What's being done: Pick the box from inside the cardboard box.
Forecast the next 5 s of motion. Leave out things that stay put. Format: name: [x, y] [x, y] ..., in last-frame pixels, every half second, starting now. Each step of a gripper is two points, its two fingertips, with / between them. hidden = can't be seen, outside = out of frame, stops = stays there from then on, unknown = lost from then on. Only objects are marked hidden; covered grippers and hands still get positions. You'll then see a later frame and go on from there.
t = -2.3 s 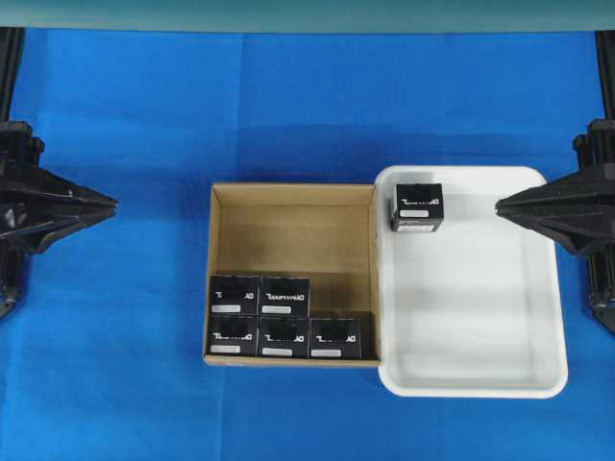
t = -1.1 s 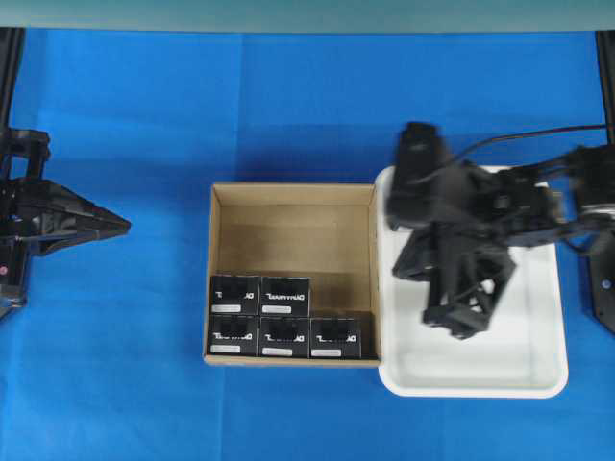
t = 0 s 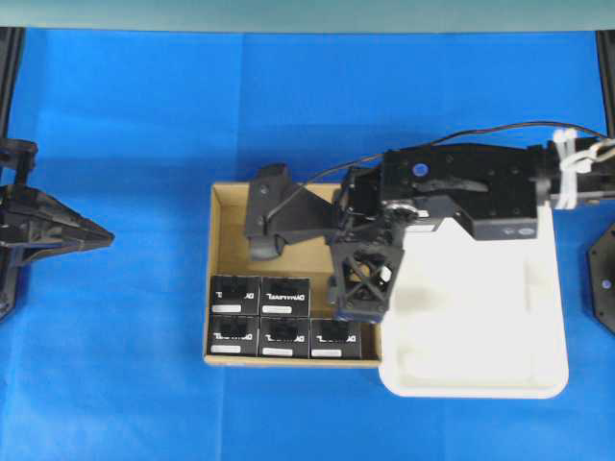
small black box with white label: [285, 297] [285, 297] [285, 297] [285, 297] [285, 297] [287, 284] [290, 262] [293, 252] stops
robot's left gripper: [97, 229]/[97, 229] [94, 229]/[94, 229] [95, 229]/[95, 229] [95, 228]/[95, 228] [96, 228]/[96, 228] [96, 225]/[96, 225] [96, 220]/[96, 220] [96, 219]/[96, 219] [96, 218]/[96, 218] [93, 217]/[93, 217] [90, 216]/[90, 216]
robot's right gripper: [340, 305]/[341, 245] [311, 304]/[316, 240] [289, 314]/[295, 252] [269, 320]/[275, 259] [273, 322]/[278, 262] [276, 293]/[282, 235] [280, 274]/[285, 217] [282, 263]/[287, 207] [278, 257]/[283, 197] [289, 222]/[288, 149] [280, 179]/[281, 97]

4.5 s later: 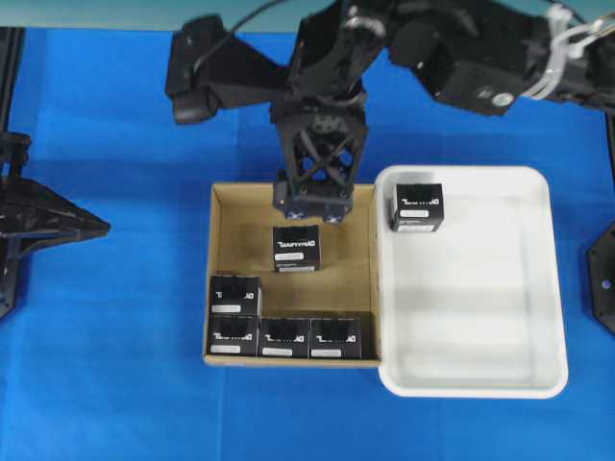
small black box with white label: [296, 249] [296, 249] [296, 249] [296, 249] [296, 249] [297, 249] [297, 249] [309, 245] [379, 155] [463, 164] [468, 182]
robot's right gripper: [289, 222]/[288, 149] [280, 179]/[281, 97] [289, 226]/[287, 155] [291, 264]/[287, 201] [293, 278]/[288, 218] [292, 283]/[286, 225] [294, 288]/[289, 234] [300, 271]/[297, 233] [369, 181]/[367, 139] [454, 191]/[453, 151] [479, 218]/[478, 181]

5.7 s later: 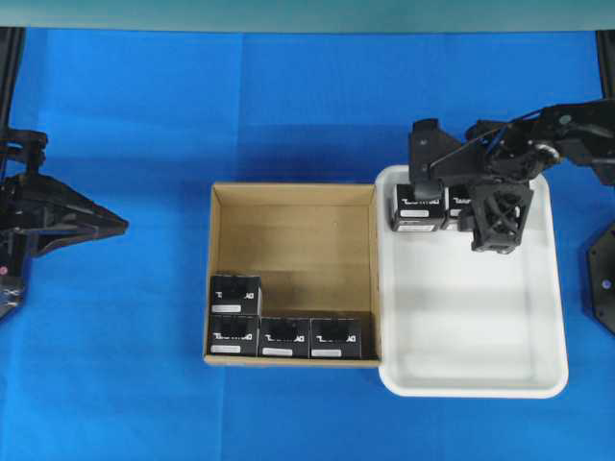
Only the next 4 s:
robot's left gripper: [112, 215]/[112, 215] [121, 217]/[121, 217] [121, 216]/[121, 216] [123, 223]/[123, 223] [122, 221]/[122, 221] [121, 221]/[121, 221] [119, 220]/[119, 220] stops
robot's right gripper: [460, 231]/[457, 196] [457, 233]/[454, 198] [458, 243]/[456, 190] [459, 217]/[460, 157] [463, 194]/[470, 130] [484, 189]/[496, 124] [489, 189]/[502, 124] [493, 197]/[504, 130] [492, 199]/[502, 133]

